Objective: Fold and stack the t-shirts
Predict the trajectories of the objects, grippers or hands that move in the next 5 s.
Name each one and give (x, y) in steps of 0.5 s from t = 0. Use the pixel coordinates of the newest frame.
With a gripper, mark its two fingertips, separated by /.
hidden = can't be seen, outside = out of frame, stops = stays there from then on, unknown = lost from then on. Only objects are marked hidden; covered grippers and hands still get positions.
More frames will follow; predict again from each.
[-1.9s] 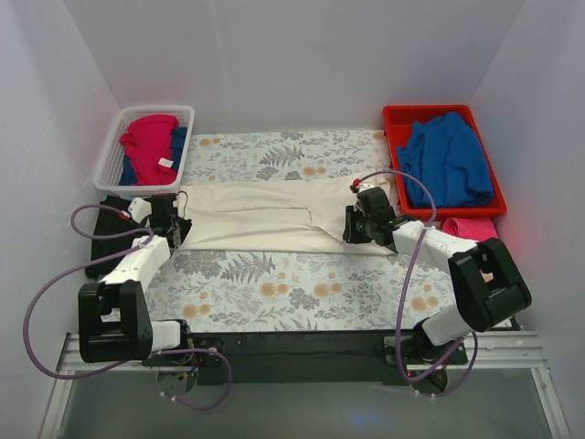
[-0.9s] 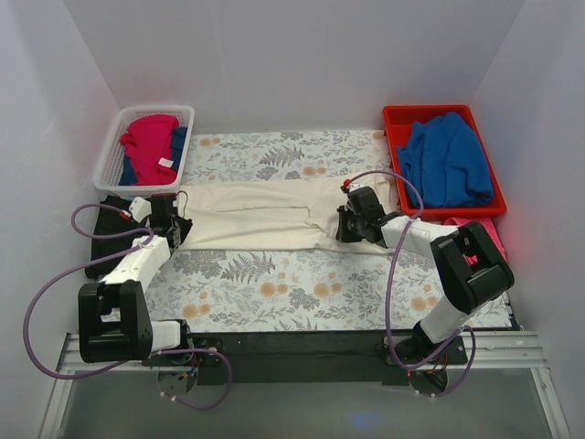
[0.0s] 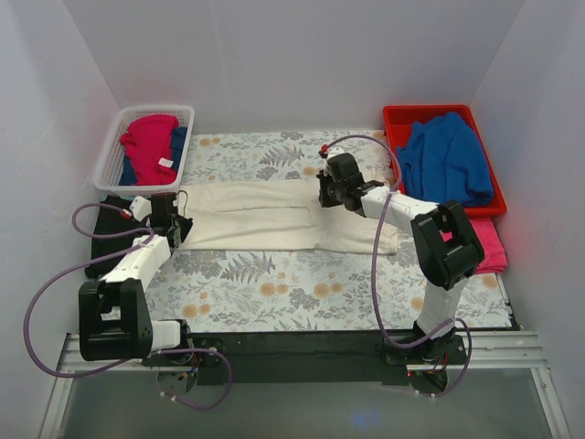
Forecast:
cream t-shirt: (288, 216) (288, 216) (288, 216) (288, 216) (288, 216) (288, 216) (288, 216) (288, 216) (283, 235) (282, 251) (283, 255)
robot's left gripper: (184, 229)/(187, 225) (187, 229)/(189, 225) (191, 237)/(194, 232) (192, 235)/(195, 230) (187, 227)/(190, 222) (188, 201)/(192, 196) (187, 199)/(191, 194) (190, 201)/(194, 196) (194, 188)/(198, 184) (225, 173)/(229, 169) (308, 194)/(314, 194)
robot's right gripper: (320, 198)/(320, 198) (320, 196)/(326, 194) (345, 230)/(351, 229) (359, 233)/(364, 233) (361, 230)/(366, 230) (297, 210)/(303, 208) (243, 227)/(248, 224) (243, 239)/(248, 236) (251, 265)/(254, 262) (264, 296)/(268, 291) (315, 244)/(328, 239)

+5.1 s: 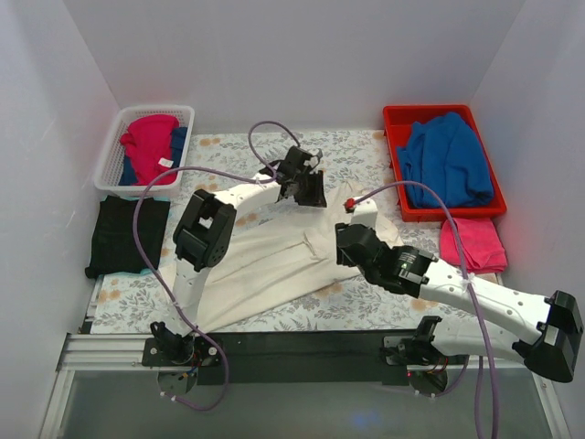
cream t-shirt: (283, 255) (283, 255) (273, 240) (255, 224) (255, 224) (255, 224) (257, 225) (267, 234) (277, 240) (279, 241) (280, 223)
robot's left gripper: (321, 206)/(327, 206) (339, 227)/(346, 229) (313, 187)/(321, 185) (272, 162)/(280, 159) (248, 117)/(262, 113) (226, 179)/(238, 173) (210, 180)/(222, 172) (216, 183)/(228, 175) (235, 176)/(246, 170) (256, 186)/(267, 181) (269, 164)/(279, 160)
robot's right gripper: (338, 244)/(352, 242) (368, 241)/(384, 241) (368, 248)/(384, 248) (357, 253)/(371, 251) (302, 267)/(312, 261) (244, 297)/(251, 287) (246, 307)/(252, 298) (285, 316)/(291, 308) (310, 315)/(317, 309) (316, 300)/(325, 293) (318, 295)/(329, 288)

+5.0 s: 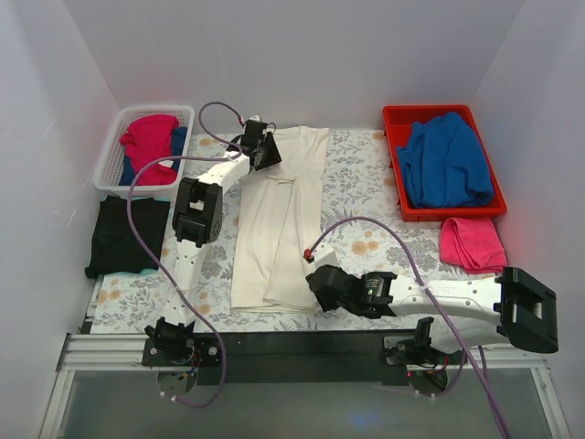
robot's left gripper: (268, 164)/(279, 160) (256, 151)/(268, 146) (267, 253)/(279, 249) (267, 277)/(279, 272) (258, 296)/(270, 291) (262, 295)/(270, 292) (268, 296)/(270, 295) (269, 297)/(271, 296) (252, 304)/(256, 303) (240, 298)/(251, 296) (216, 311)/(231, 309)
robot's right gripper: (319, 295)/(329, 288) (321, 289)/(332, 282) (325, 278)/(337, 273) (327, 278)/(339, 273) (329, 279)/(341, 274) (328, 283)/(340, 278) (326, 288)/(337, 282) (327, 289)/(338, 284) (328, 289)/(338, 284) (317, 296)/(328, 289) (303, 314)/(314, 305)

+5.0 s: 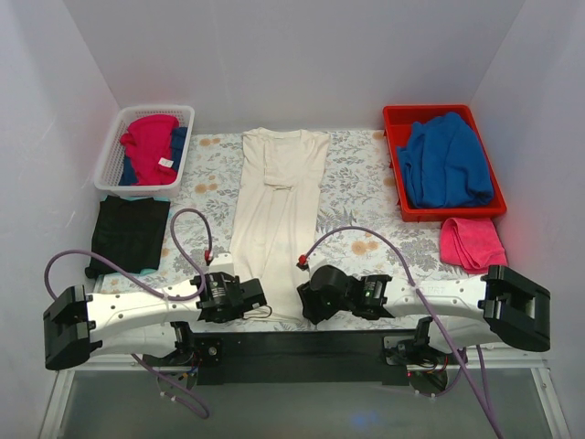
cream t-shirt: (276, 226) (276, 226) (276, 226) (276, 226) (276, 226) (276, 226) (276, 226) (276, 226) (276, 226) (283, 230) (289, 232)
robot's left gripper: (217, 310)/(232, 308) (215, 312)/(230, 307) (218, 308)/(231, 303) (217, 307)/(230, 302) (217, 311)/(230, 305) (217, 311)/(230, 306) (217, 311)/(231, 305) (221, 310)/(230, 306) (227, 307)/(229, 306) (242, 312)/(245, 311) (253, 318)/(256, 318)
robot's right gripper: (303, 313)/(314, 305) (302, 314)/(313, 305) (303, 315)/(314, 307) (302, 315)/(313, 307) (300, 315)/(311, 307) (293, 311)/(303, 303) (295, 314)/(306, 306) (297, 315)/(304, 310) (298, 315)/(298, 315) (321, 320)/(321, 320) (335, 319)/(335, 319)

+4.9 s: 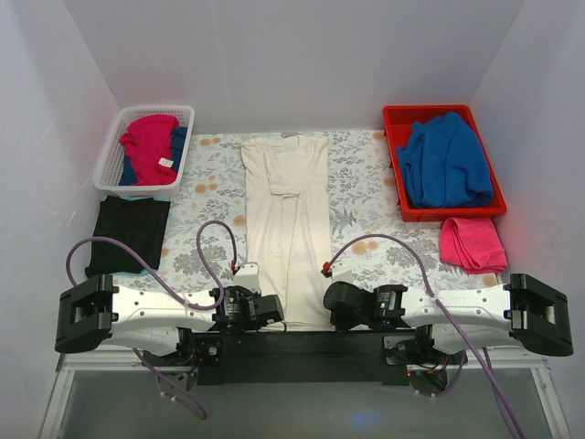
cream t-shirt: (289, 233) (288, 227) (288, 212) (287, 200) (288, 196) stops
robot's left gripper: (253, 317)/(256, 317) (247, 305)/(250, 305) (252, 263)/(255, 263) (263, 215)/(266, 213) (258, 202)/(260, 200) (255, 169)/(265, 163) (241, 206)/(253, 199) (243, 239)/(254, 231) (245, 246)/(255, 238) stops
robot's right gripper: (332, 320)/(332, 320) (330, 303)/(330, 303) (330, 271)/(330, 271) (329, 218)/(329, 218) (323, 202)/(323, 202) (326, 168)/(330, 167) (339, 208)/(348, 206) (335, 239)/(344, 236) (329, 238)/(338, 235) (329, 242)/(337, 239) (324, 244)/(331, 242)

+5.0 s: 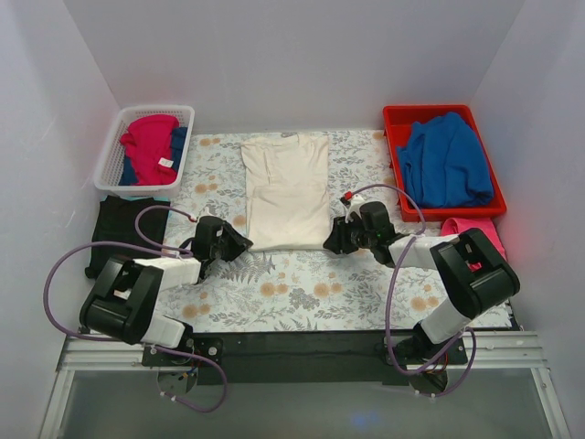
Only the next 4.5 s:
cream t-shirt: (288, 193) (287, 196) (288, 213) (286, 208) (284, 202) (285, 197) (285, 192) stops
robot's left gripper: (248, 245)/(252, 242) (249, 248)/(251, 247) (246, 262)/(247, 261) (234, 261)/(235, 259) (231, 222)/(232, 221) (236, 180)/(238, 179) (252, 155)/(254, 154) (255, 152)/(260, 150) (254, 139)/(260, 137) (260, 178)/(264, 177)
robot's right gripper: (324, 244)/(330, 242) (327, 249)/(327, 249) (334, 266)/(334, 266) (331, 269)/(331, 269) (324, 226)/(324, 226) (325, 191)/(325, 191) (329, 173)/(329, 173) (323, 153)/(332, 151) (320, 165)/(328, 164) (309, 177)/(316, 175)

